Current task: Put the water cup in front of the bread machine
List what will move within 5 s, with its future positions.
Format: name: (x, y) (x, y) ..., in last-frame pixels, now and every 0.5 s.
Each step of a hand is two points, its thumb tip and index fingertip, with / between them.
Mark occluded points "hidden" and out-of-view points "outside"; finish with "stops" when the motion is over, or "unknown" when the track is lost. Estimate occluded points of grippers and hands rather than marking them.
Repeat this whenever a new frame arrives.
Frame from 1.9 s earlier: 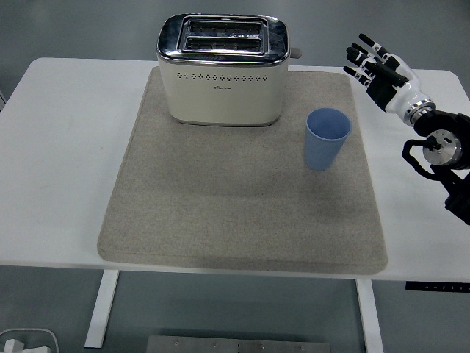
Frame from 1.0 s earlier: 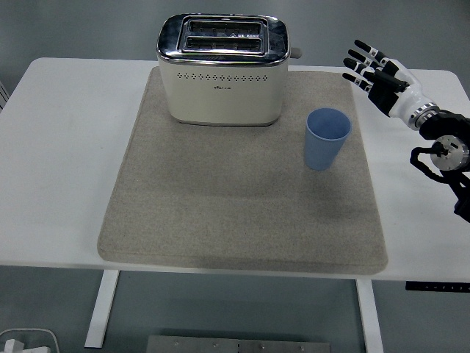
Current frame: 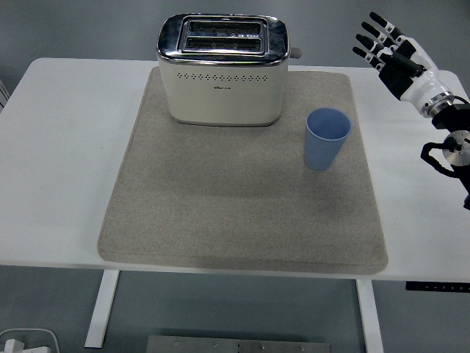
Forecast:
blue plastic cup: (327, 138) (327, 138) (327, 138) (327, 138) (327, 138) (327, 138) (323, 138) (321, 138) (311, 138) (308, 137) (296, 133)
black and white robot hand: (380, 57)/(371, 14) (378, 57)/(378, 16) (367, 102)/(365, 59) (357, 133)/(355, 89) (342, 146)/(340, 103) (330, 148)/(330, 104) (316, 149)/(317, 105) (310, 148)/(311, 104) (302, 149)/(302, 105) (299, 146)/(297, 105) (287, 142)/(283, 100)

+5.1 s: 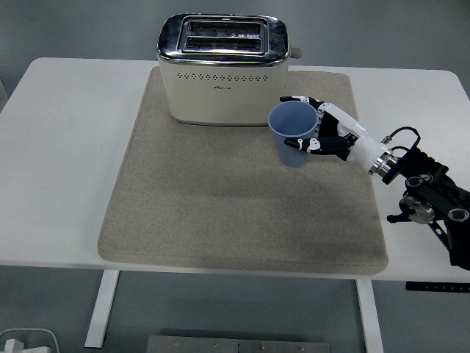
blue plastic cup: (293, 132) (256, 135) (232, 138) (234, 136) (233, 136) (232, 137) (234, 135) (237, 138) stops
black and white robot hand: (285, 141)/(281, 99) (248, 142)/(242, 101) (222, 144)/(217, 105) (223, 139)/(221, 102) (222, 139)/(220, 102) (220, 139)/(219, 104) (222, 136)/(222, 102) (225, 137)/(226, 104) (225, 141)/(226, 105) (226, 143)/(228, 104) (226, 142)/(231, 100)

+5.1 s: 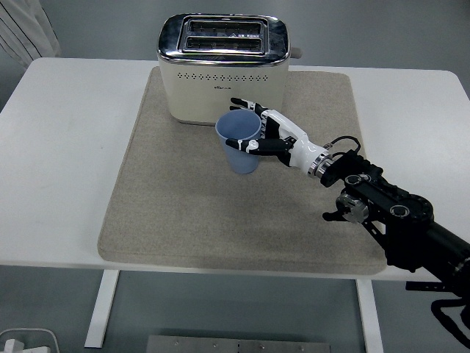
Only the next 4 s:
black and white robot hand: (226, 142)/(231, 99) (224, 139)/(227, 96) (226, 126)/(228, 82) (229, 118)/(229, 74) (249, 105)/(249, 61) (286, 99)/(286, 53) (325, 90)/(333, 51) (321, 75)/(331, 44) (350, 71)/(342, 36)

